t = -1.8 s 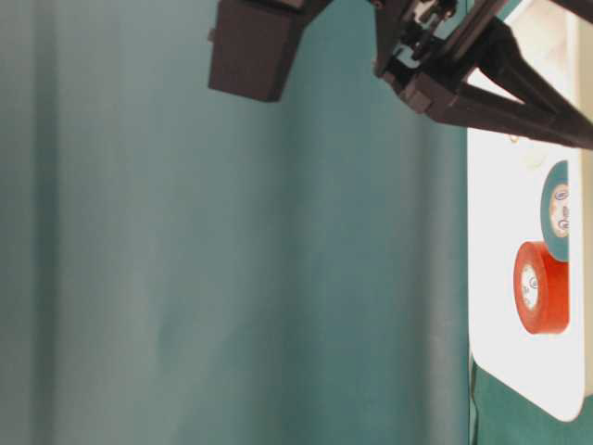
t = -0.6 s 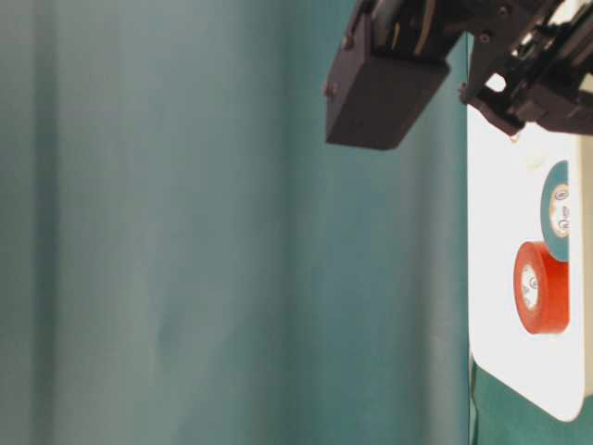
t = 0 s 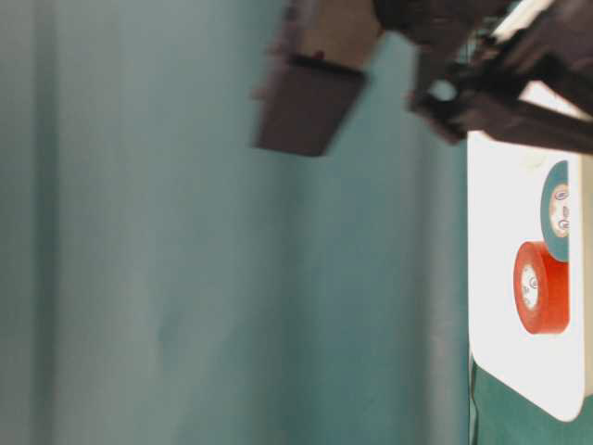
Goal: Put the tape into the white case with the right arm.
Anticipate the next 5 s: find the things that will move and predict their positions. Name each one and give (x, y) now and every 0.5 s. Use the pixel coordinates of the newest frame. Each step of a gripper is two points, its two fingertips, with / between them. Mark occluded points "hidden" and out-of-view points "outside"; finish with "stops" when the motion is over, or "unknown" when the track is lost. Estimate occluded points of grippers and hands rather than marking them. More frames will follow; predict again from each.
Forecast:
yellow tape roll: hidden hidden hidden (462, 206) (486, 206) (521, 210) stops
robot's right gripper: outside outside (524, 187)/(514, 189) (487, 194)/(481, 193) (482, 200)/(476, 199) (510, 186)/(472, 182) (490, 40)/(453, 53) outside outside outside outside

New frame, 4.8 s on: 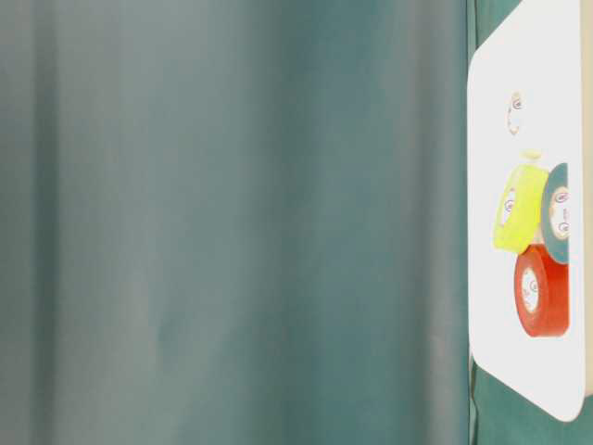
black tape roll: hidden hidden hidden hidden hidden hidden hidden hidden hidden (572, 339) (506, 322)
robot's right gripper: outside outside outside outside outside outside outside outside outside (554, 334)/(544, 330) (485, 320)/(479, 316)

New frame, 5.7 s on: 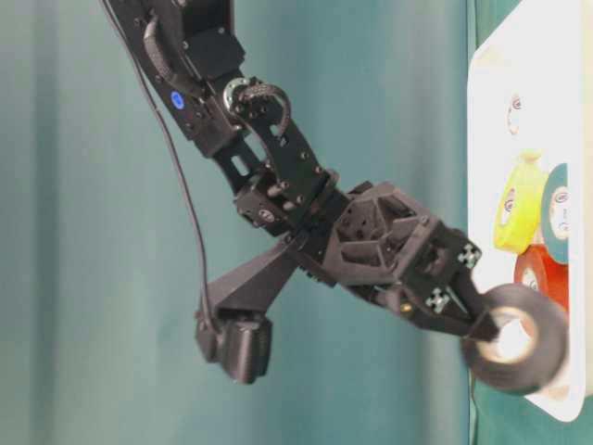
black tape roll: (515, 339) (540, 324) (540, 324) (540, 324) (540, 324) (540, 324) (540, 324) (540, 324) (540, 324) hidden (540, 324)
robot's right gripper: (491, 337)/(475, 324) (516, 328)/(474, 299) (507, 250)/(464, 231) (504, 80)/(465, 88) outside outside outside outside outside/(545, 191) outside outside

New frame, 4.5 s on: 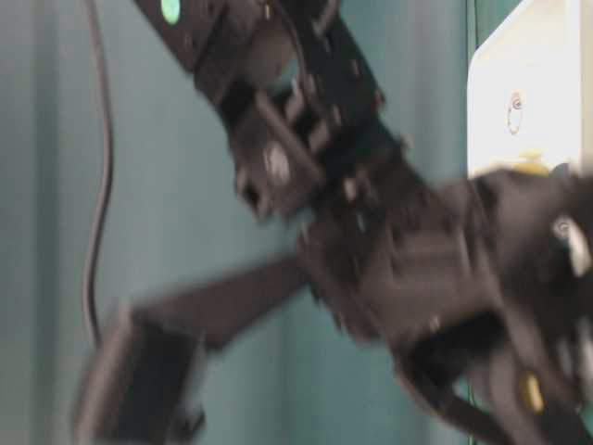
blue tape roll: hidden hidden hidden hidden hidden hidden hidden hidden (524, 388) (515, 269) (497, 151)
robot's right gripper: outside outside outside outside outside outside outside outside (498, 409)/(491, 402) (482, 259)/(476, 255) (465, 130)/(460, 129)

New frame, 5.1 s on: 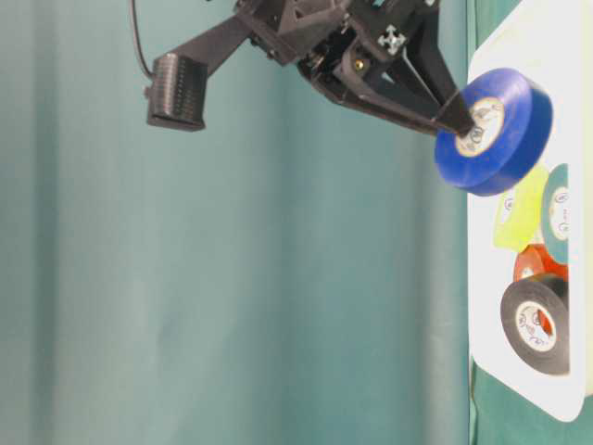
blue tape roll: (494, 132) (500, 115) (511, 105) (531, 104) (550, 102) (562, 101) stops
robot's right gripper: (462, 126)/(458, 125) (470, 109)/(465, 108) (487, 97)/(467, 95) (491, 55)/(453, 56) outside outside outside outside outside outside outside

